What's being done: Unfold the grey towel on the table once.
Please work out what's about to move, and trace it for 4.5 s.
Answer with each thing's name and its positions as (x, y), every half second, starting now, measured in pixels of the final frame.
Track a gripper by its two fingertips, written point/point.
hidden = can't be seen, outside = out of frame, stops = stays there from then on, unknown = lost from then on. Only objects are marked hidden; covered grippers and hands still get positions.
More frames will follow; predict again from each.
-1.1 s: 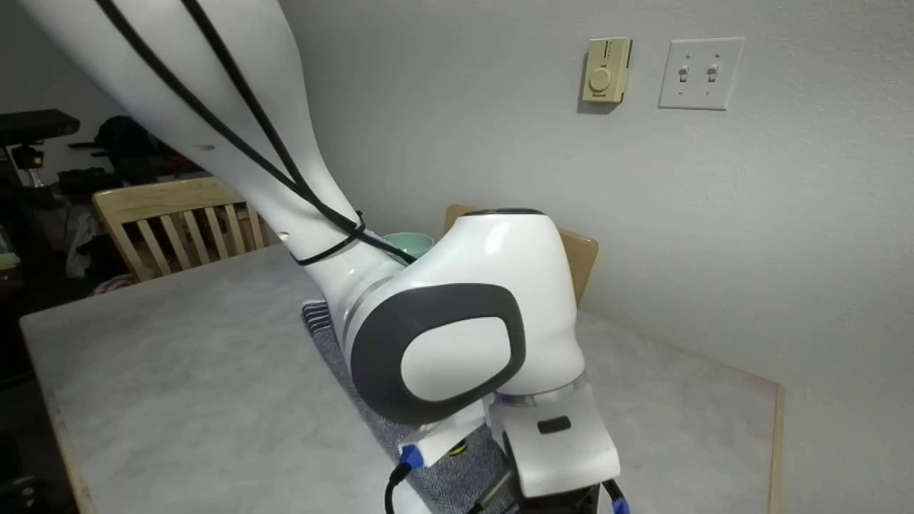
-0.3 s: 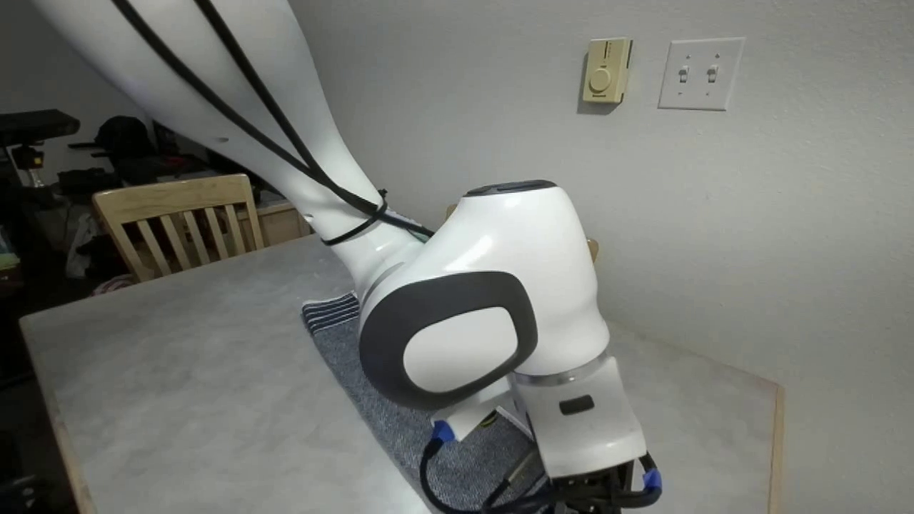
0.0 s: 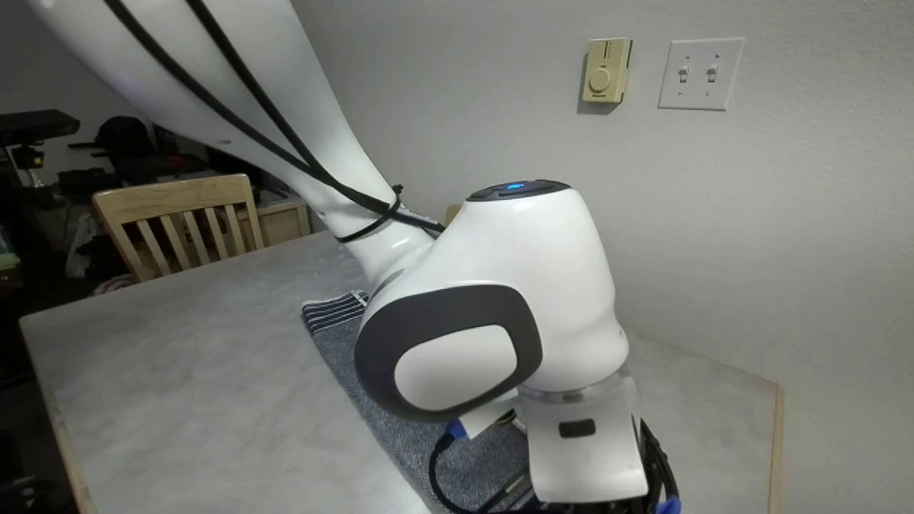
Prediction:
gripper: outside outside outside (575, 497)/(575, 496) (606, 490)/(607, 490) outside outside outside (531, 432)/(531, 431) (499, 365)/(499, 364)

